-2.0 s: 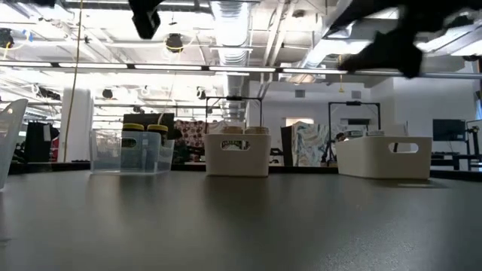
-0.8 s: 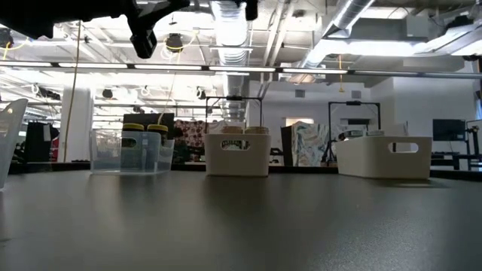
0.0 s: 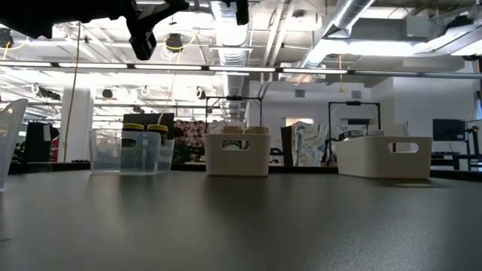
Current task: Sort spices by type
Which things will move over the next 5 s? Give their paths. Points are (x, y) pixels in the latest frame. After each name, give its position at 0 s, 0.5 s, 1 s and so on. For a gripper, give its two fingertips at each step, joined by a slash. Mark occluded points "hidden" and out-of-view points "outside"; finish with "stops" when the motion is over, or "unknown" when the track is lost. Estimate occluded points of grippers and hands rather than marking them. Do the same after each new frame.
oregano spice jar with black lid: hidden hidden hidden (288, 38) (281, 36) (280, 34) (280, 35) (279, 27) (275, 10) (273, 14) (273, 15)
robot's left gripper: (188, 5)/outside (189, 17)/outside (189, 31)/outside (199, 46)/(214, 29) (236, 64)/(257, 62) (248, 65)/(271, 58) (263, 52)/(287, 37) (268, 45)/(292, 28) (276, 39)/(299, 17) (276, 36)/(292, 22) (275, 37)/(293, 22)
robot's right gripper: outside outside (239, 4)/(251, 22) (276, 44)/(293, 53) (266, 27)/(282, 39) (267, 28)/(283, 40) (264, 27)/(280, 41) (262, 17)/(276, 33) outside/(265, 8) stops

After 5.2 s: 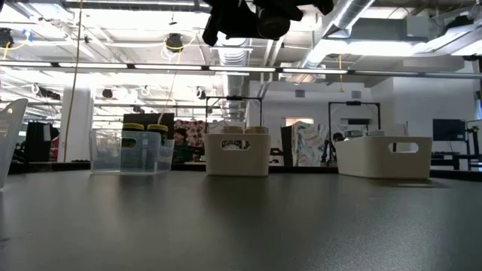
oregano spice jar with black lid: (273, 16) (270, 14) (241, 3) hidden hidden hidden hidden (190, 1) (189, 2) (187, 8) (206, 25)
robot's left gripper: (276, 37)/(293, 22) (278, 36)/(293, 17) (260, 19)/outside (226, 39)/(212, 3) (183, 17)/outside (163, 8)/outside (163, 9)/outside (164, 7)/outside (168, 12)/outside (172, 31)/outside (177, 73)/(158, 18)
robot's right gripper: outside/(267, 10) outside/(301, 11) outside/(355, 4) (390, 3)/(379, 37) outside/(301, 14) outside outside outside/(203, 6) outside/(198, 6) outside/(200, 9) outside/(210, 22)

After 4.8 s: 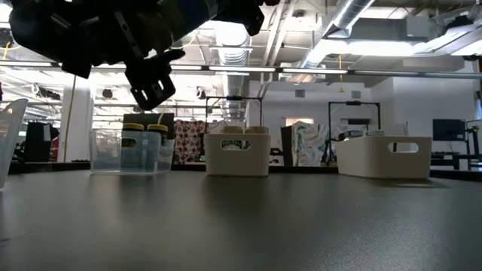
oregano spice jar with black lid: (186, 14) (237, 40) (236, 72) (234, 103) (238, 122) (241, 142) stops
robot's left gripper: (175, 53)/(157, 6) (178, 76)/(159, 19) (179, 76)/(160, 20) (169, 94)/(152, 40) (168, 95)/(151, 40) (168, 95)/(151, 40) (168, 95)/(151, 40) (168, 95)/(151, 40) (186, 91)/(168, 42) (213, 69)/(206, 51) (246, 35)/(248, 9)
robot's right gripper: outside/(202, 13) (246, 13)/(246, 41) (247, 56)/(250, 70) (235, 82)/(241, 92) (231, 108)/(241, 115) (240, 120)/(249, 125) (240, 118)/(251, 124) (241, 113)/(254, 122) (277, 55)/(283, 68) (370, 40)/(373, 59) (372, 45)/(374, 67)

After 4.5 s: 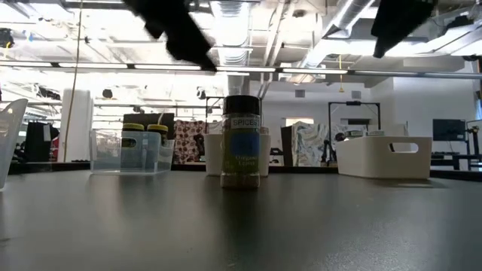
oregano spice jar with black lid: (241, 142) (241, 142) (241, 142) (241, 142) (241, 142) (241, 142) (241, 142) (215, 110) (149, 32) (22, 2) hidden
robot's left gripper: (213, 69)/(206, 51) (246, 35)/(248, 9) (251, 79)/(265, 59) (236, 102)/(249, 90) (238, 108)/(251, 95) (228, 121)/(239, 113) (230, 119)/(237, 115) (233, 95)/(242, 86) outside outside outside
robot's right gripper: (370, 40)/(373, 59) (372, 45)/(374, 67) (372, 43)/(373, 65) (371, 42)/(373, 64) (370, 41)/(372, 64) (369, 40)/(372, 63) (369, 39)/(371, 63) (397, 23)/(389, 55) outside/(399, 38) outside/(351, 17) outside/(336, 32)

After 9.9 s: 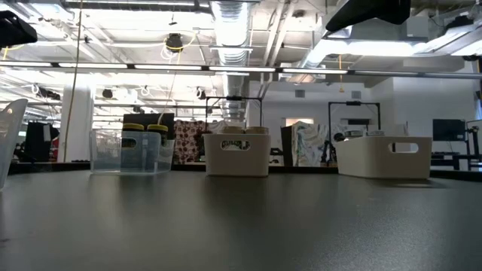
robot's left gripper: outside outside (28, 18)/outside (150, 49)/(128, 29) (141, 77)/(133, 62) (132, 73)/(119, 54) (128, 82)/(111, 66) stops
robot's right gripper: outside/(329, 31) outside/(329, 31) outside/(329, 31) outside/(323, 34) outside/(321, 36) outside/(322, 37) outside/(320, 37) (315, 70)/(325, 90) (305, 120)/(303, 132) (348, 89)/(339, 110) (368, 66)/(360, 91)

